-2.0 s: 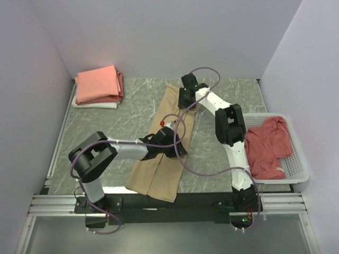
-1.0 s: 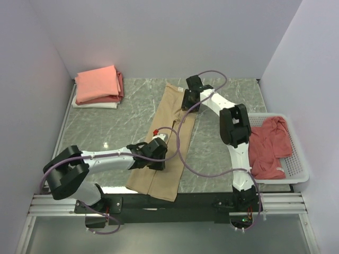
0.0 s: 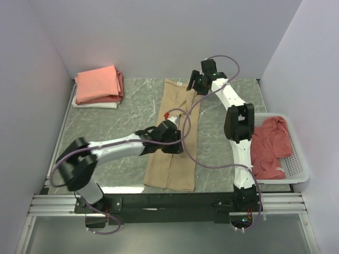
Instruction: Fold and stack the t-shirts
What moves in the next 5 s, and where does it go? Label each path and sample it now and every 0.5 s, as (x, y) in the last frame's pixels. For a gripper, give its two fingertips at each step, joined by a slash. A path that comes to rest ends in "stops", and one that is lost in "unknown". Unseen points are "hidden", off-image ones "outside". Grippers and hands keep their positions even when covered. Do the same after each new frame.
robot's left gripper: (176, 150)/(182, 151) (145, 152)/(151, 150) (140, 159)/(146, 157) (140, 159)/(146, 157) (141, 160)/(147, 158) (140, 161)/(146, 159) (140, 160)/(147, 158) (141, 162)/(147, 159) (142, 170)/(147, 169) (145, 175)/(148, 175) (148, 178)/(149, 178)
robot's right gripper: (187, 90)/(197, 93) (180, 135)/(186, 136) (164, 177)/(169, 178) (162, 185)/(166, 185) (163, 186)/(166, 187) (163, 187)/(165, 187) (165, 185)/(165, 185) (166, 188)/(166, 188) (167, 188)/(167, 188) (167, 190)/(170, 190) (186, 179)/(192, 181)

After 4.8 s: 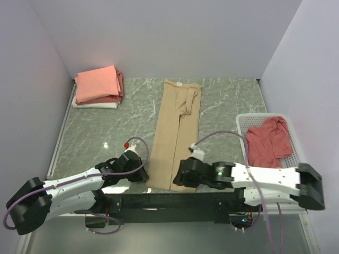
tan t-shirt: (175, 138) (177, 139) (177, 139) (177, 139) (177, 138) (178, 134) (178, 129) (179, 122) (179, 118) stops
robot's left gripper: (147, 177)/(148, 177) (149, 180)/(149, 180) (148, 181)/(148, 181) (145, 184)/(148, 183) (146, 187)/(149, 186) (147, 188)/(147, 188) (157, 167)/(157, 167) (166, 132)/(166, 132) (161, 121)/(161, 121) (161, 116)/(161, 116) (154, 115)/(161, 111)
robot's right gripper: (174, 181)/(181, 182) (199, 185)/(205, 187) (198, 187)/(202, 189) (195, 189)/(198, 191) (194, 192)/(197, 193) (195, 194)/(195, 194) (193, 169)/(193, 169) (196, 135)/(196, 135) (197, 125)/(197, 125) (198, 121)/(198, 121) (196, 117)/(202, 120)

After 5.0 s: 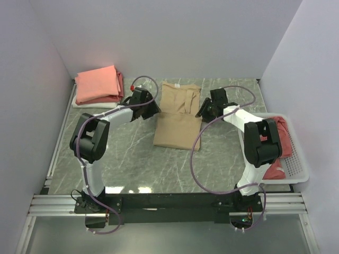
tan t-shirt: (179, 116) (179, 116) (179, 116) (176, 121) (170, 129) (168, 133) stops
robot's left gripper: (153, 115)/(160, 111) (166, 110)/(166, 110) (166, 114)/(166, 114) (160, 119)/(160, 119) (152, 132)/(152, 132) (151, 133)/(151, 133) (150, 132)/(150, 132) (145, 122)/(149, 120) (156, 157)/(157, 157) (153, 164)/(153, 164) (149, 165)/(149, 165)
robot's right gripper: (197, 116)/(202, 120) (186, 117)/(188, 118) (180, 118)/(181, 119) (177, 120)/(178, 121) (168, 139)/(169, 139) (182, 134)/(182, 135) (189, 133)/(189, 133) (188, 128)/(188, 128) (166, 158)/(167, 158) (172, 168)/(173, 168) (189, 165)/(190, 165)

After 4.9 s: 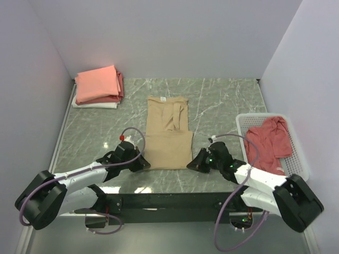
tan t-shirt: (168, 133) (168, 133) (168, 133) (168, 133) (168, 133) (168, 133) (168, 134) (168, 139) (168, 142) (168, 135) (167, 124)
robot's left gripper: (149, 165)/(149, 165) (144, 165)/(147, 163) (141, 167)/(146, 164) (141, 169)/(146, 166) (143, 167)/(147, 165) (144, 166)/(147, 165) (145, 166)/(146, 166) (147, 171)/(147, 171) (148, 169)/(148, 169) (151, 142)/(151, 142) (151, 108)/(151, 108)
robot's right gripper: (187, 166)/(188, 166) (192, 165)/(193, 165) (191, 167)/(192, 167) (193, 167)/(196, 169) (190, 169)/(195, 172) (190, 167)/(193, 169) (189, 167)/(190, 168) (191, 171)/(191, 171) (193, 168)/(193, 168) (189, 142)/(189, 142) (183, 107)/(183, 107)

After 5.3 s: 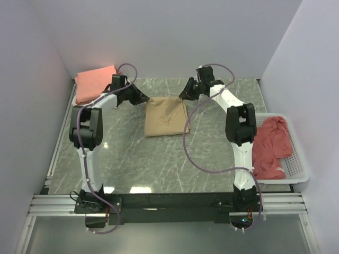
tan t-shirt: (166, 117) (166, 117) (166, 117) (166, 117) (167, 118) (167, 118) (167, 118) (167, 118) (163, 114) (141, 97) (122, 81)
robot's left gripper: (149, 99)/(149, 99) (136, 96)/(138, 93) (154, 108)/(154, 108) (151, 112)/(151, 111) (151, 109)/(151, 109) (140, 109)/(147, 104) (141, 118)/(150, 113) (149, 117)/(156, 113) (151, 111)/(151, 111) (132, 85)/(132, 85) (114, 66)/(114, 66)
robot's right gripper: (180, 97)/(182, 98) (186, 96)/(191, 100) (170, 103)/(175, 106) (181, 105)/(184, 109) (170, 127)/(173, 130) (172, 127)/(175, 130) (172, 127)/(176, 130) (173, 122)/(177, 125) (178, 126)/(182, 128) (181, 136)/(185, 137) (178, 141)/(182, 142)

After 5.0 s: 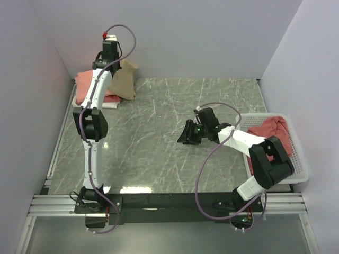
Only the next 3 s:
tan t-shirt: (121, 80) (112, 71) (99, 68) (101, 78) stops
robot's left gripper: (113, 66)/(113, 66) (102, 60)/(102, 60) (86, 58)/(86, 58) (65, 69)/(78, 60) (89, 72)/(100, 62) (131, 113)/(145, 108) (135, 128)/(149, 125)
robot's right gripper: (178, 141)/(182, 143) (173, 139)/(177, 140) (171, 141)/(176, 142) (172, 140)/(177, 141) (178, 133)/(184, 134) (193, 126)/(199, 128) (201, 129)/(207, 131)

